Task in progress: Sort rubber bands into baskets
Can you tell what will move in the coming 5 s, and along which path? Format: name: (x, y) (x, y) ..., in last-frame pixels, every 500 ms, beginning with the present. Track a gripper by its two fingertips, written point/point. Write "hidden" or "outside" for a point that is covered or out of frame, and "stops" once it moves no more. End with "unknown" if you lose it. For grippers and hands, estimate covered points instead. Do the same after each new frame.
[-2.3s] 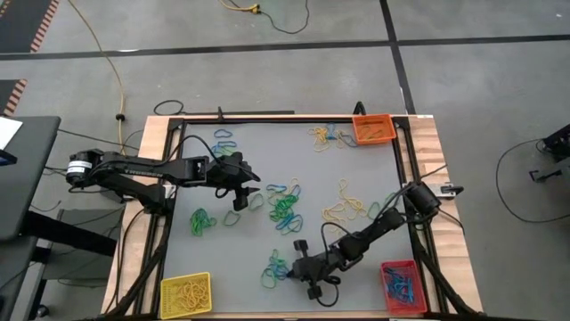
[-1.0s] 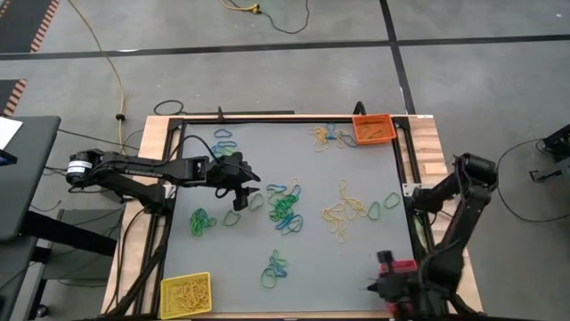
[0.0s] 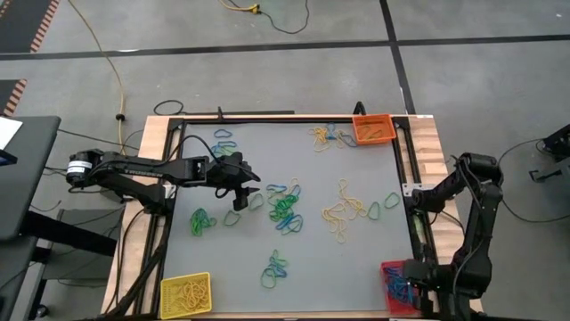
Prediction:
robot's right gripper: (406, 277)/(406, 277) (407, 277)/(407, 277) (402, 280)/(403, 273) (388, 280)/(389, 267) (353, 286)/(352, 271) (327, 286)/(324, 272) (303, 282)/(301, 270) (288, 276)/(287, 266) (286, 274)/(284, 264) (282, 278)/(280, 270) (287, 272)/(287, 272)

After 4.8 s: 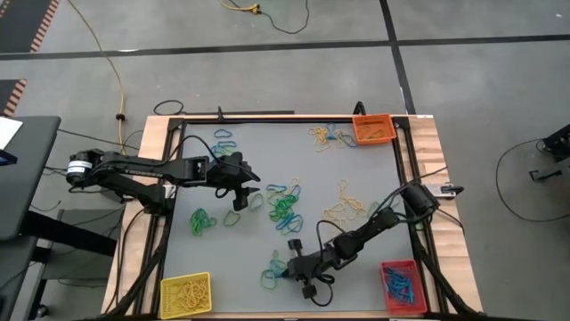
blue rubber band: (277, 274) (285, 258) (294, 260) (303, 263) (310, 266) (310, 272) (314, 276) (343, 276) (375, 278) (392, 279) (395, 280)
blue rubber band: (278, 266) (284, 254) (285, 251) (285, 248) stops
green rubber band: (268, 279) (286, 278) stops
robot's right gripper: (284, 276)/(284, 276) (292, 261)/(292, 256) (294, 258)/(295, 248) (311, 266)/(311, 257) (314, 268)/(314, 260) (315, 267)/(315, 267) (315, 270)/(315, 270) (345, 271)/(345, 271) (395, 266)/(395, 266) (404, 274)/(404, 273) (403, 277)/(404, 274)

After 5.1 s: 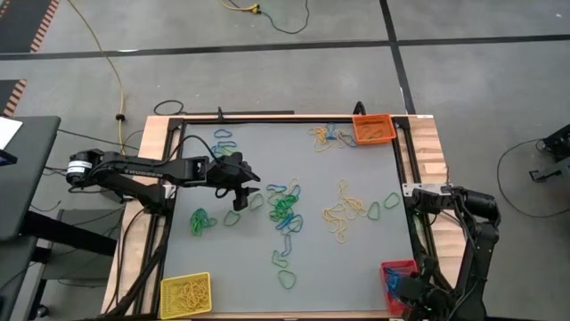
blue rubber band: (286, 245) (286, 245) (286, 245) (286, 245) (286, 245) (286, 245) (286, 245) (287, 246) (288, 246) (313, 255) (368, 277)
robot's right gripper: (403, 278)/(404, 274) (394, 275)/(398, 265) (358, 279)/(359, 268) (327, 268)/(327, 257) (304, 265)/(303, 254) (293, 262)/(291, 251) (286, 263)/(284, 253) (287, 259)/(285, 249) (287, 253)/(287, 252) (309, 262)/(309, 261) (365, 284)/(364, 284)

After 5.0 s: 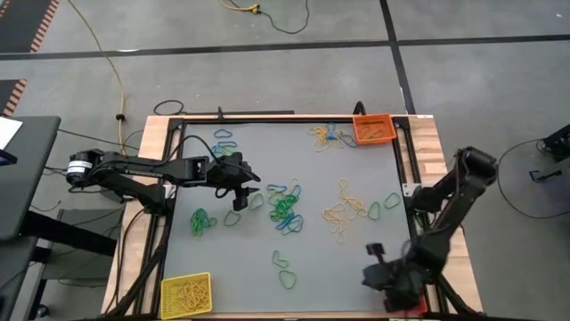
blue rubber band: (368, 277) (378, 279) (388, 281) (394, 284) stops
robot's left gripper: (258, 179)/(259, 189) (258, 179)/(259, 189) (258, 179)/(259, 189) (258, 179)/(259, 189) (258, 179)/(259, 189) (258, 180)/(260, 189) (272, 197)/(272, 206) (280, 212)/(280, 221) (288, 215)/(287, 225) stops
robot's right gripper: (365, 284)/(364, 284) (395, 291)/(395, 290) (398, 291)/(398, 285) (398, 293)/(399, 279) (394, 281)/(396, 267) (376, 248)/(380, 235) (364, 215)/(371, 204) (366, 205)/(374, 198) (371, 204)/(380, 199) (370, 208)/(370, 208) (368, 200)/(368, 200)

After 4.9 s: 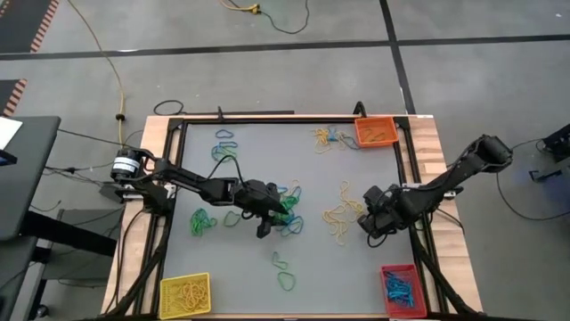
robot's right gripper: (369, 204)/(369, 204) (363, 173)/(363, 173) (365, 137)/(365, 137) (369, 122)/(369, 122) (368, 126)/(370, 124) (368, 132)/(378, 127) (370, 174)/(377, 167) (380, 196)/(388, 189) (378, 204)/(386, 198) (376, 204)/(385, 198) (374, 213)/(382, 207)

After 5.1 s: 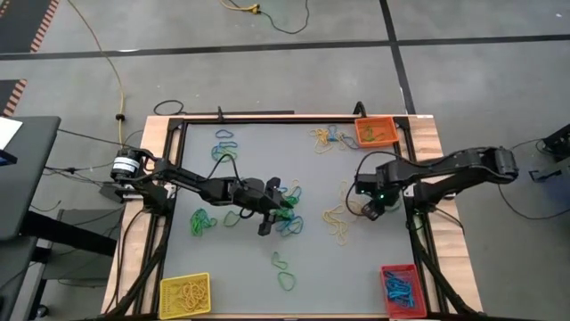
green rubber band: (393, 203) (392, 203) (392, 203) (392, 202) hidden hidden hidden hidden hidden hidden (367, 133)
robot's right gripper: (378, 212)/(385, 206) (385, 215)/(389, 205) (391, 212)/(392, 206) (391, 200)/(391, 200) (366, 176)/(366, 175) (369, 138)/(369, 138) (370, 127)/(370, 127) (371, 131)/(373, 129) (370, 126)/(379, 121) (353, 134)/(361, 128) (336, 182)/(339, 172)

